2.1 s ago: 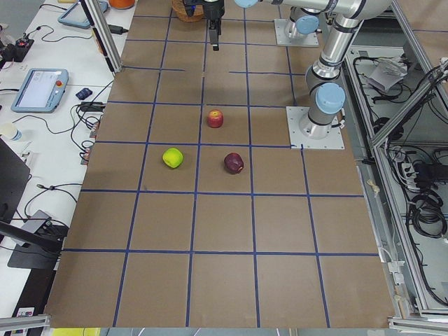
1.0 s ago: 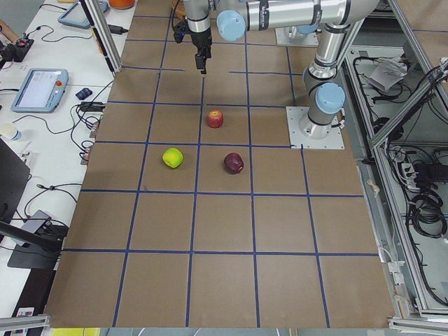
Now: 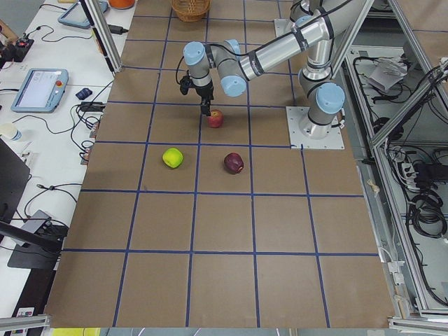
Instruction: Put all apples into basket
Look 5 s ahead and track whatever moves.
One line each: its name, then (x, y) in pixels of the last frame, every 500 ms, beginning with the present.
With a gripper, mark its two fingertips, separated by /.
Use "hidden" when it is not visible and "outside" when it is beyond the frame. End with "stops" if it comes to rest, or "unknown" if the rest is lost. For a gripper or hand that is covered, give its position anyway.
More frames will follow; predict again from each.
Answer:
red-yellow apple: (215, 119) (215, 119) (215, 119) (214, 118) (208, 95) (203, 79) (201, 73) (200, 70) hidden hidden hidden
robot's left gripper: (209, 115)/(212, 100) (212, 122)/(213, 107) (214, 123)/(214, 108) (213, 125)/(213, 112) (206, 103)/(205, 91) (203, 75)/(202, 65) (200, 74)/(199, 62) (194, 76)/(194, 62) (196, 115)/(202, 101) (215, 139)/(227, 125) (225, 160)/(237, 145)
robot's right gripper: outside outside outside outside outside outside outside (213, 1)/outside (204, 24)/(209, 16) (200, 49)/(207, 41) (199, 65)/(206, 56)

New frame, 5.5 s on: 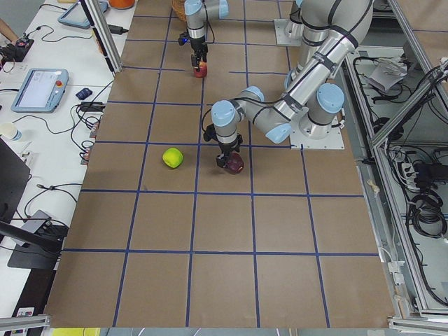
red-yellow apple: (200, 70) (198, 54) (195, 37) hidden hidden hidden hidden hidden hidden hidden hidden
dark red apple: (234, 163) (230, 143) (226, 123) (221, 101) (216, 75) (210, 66) (203, 67) (197, 69) hidden (197, 69) (197, 69)
robot's left gripper: (226, 166)/(237, 152) (227, 167)/(236, 154) (223, 143)/(230, 129) (216, 97)/(218, 85) (213, 75)/(212, 64) (204, 66)/(204, 56) (197, 72)/(197, 60) (187, 71)/(189, 58) (171, 102)/(178, 87) (163, 143)/(174, 128) (160, 156)/(173, 143)
robot's right gripper: (199, 72)/(205, 63) (199, 74)/(204, 67) (195, 55)/(201, 48) (192, 16)/(198, 8) outside outside outside outside outside outside (195, 27)/(201, 17)

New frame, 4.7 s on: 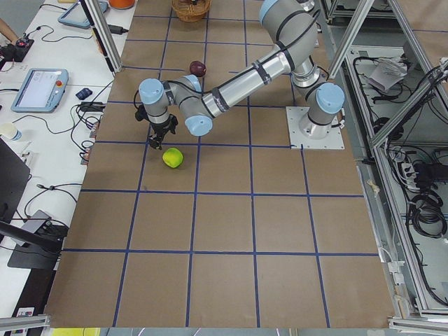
dark red apple: (197, 69) (197, 69) (197, 69) (197, 66) (196, 53) (196, 41) (196, 15) hidden hidden hidden hidden
green apple: (173, 158) (173, 155) (174, 153) (176, 145) (185, 122) (193, 100) (199, 75) (202, 67) stops
robot's left gripper: (161, 149)/(173, 135) (161, 160)/(175, 147) (169, 165)/(180, 153) (173, 152)/(182, 141) (186, 122)/(192, 110) (196, 107)/(199, 95) (199, 80)/(200, 68) (205, 74)/(206, 64) (203, 72)/(205, 60) (195, 69)/(197, 55) (199, 66)/(203, 51)
robot's right gripper: (195, 7)/outside (194, 36)/(201, 27) (193, 59)/(201, 51) (195, 70)/(202, 61) (196, 75)/(203, 67) (194, 63)/(200, 56) (194, 19)/(199, 12) outside (194, 0)/outside (195, 4)/outside (197, 1)/outside

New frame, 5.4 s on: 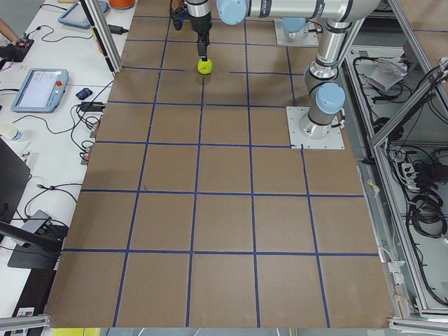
green apple: (204, 66) (204, 66) (204, 66) (204, 66) (204, 66) (204, 60) (202, 49) (201, 38) hidden hidden hidden
robot's left gripper: (205, 61)/(207, 46) (206, 61)/(208, 46) (207, 60)/(208, 45) (206, 58)/(207, 43) (206, 57)/(208, 42) (206, 55)/(207, 39) (204, 55)/(205, 40) (198, 60)/(199, 45) stops
robot's right gripper: outside (199, 12)/(200, 4) (198, 37)/(201, 28) (198, 56)/(199, 46) (201, 63)/(202, 54) (204, 69)/(205, 59) (203, 71)/(204, 63) (200, 48)/(202, 41) (199, 9)/(200, 3) (199, 1)/outside (198, 4)/outside

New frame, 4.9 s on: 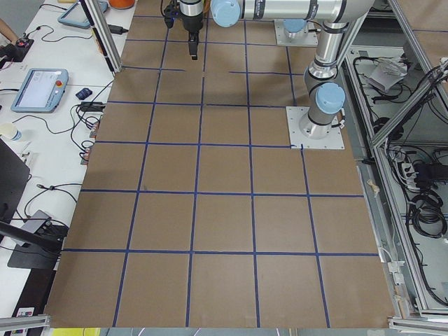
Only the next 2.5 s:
robot's left gripper: (195, 60)/(197, 44) (204, 55)/(204, 40) (215, 47)/(215, 32) (214, 54)/(213, 40) (206, 58)/(206, 42) (205, 54)/(204, 39)
robot's right gripper: (198, 4)/outside (198, 5)/outside outside outside outside outside

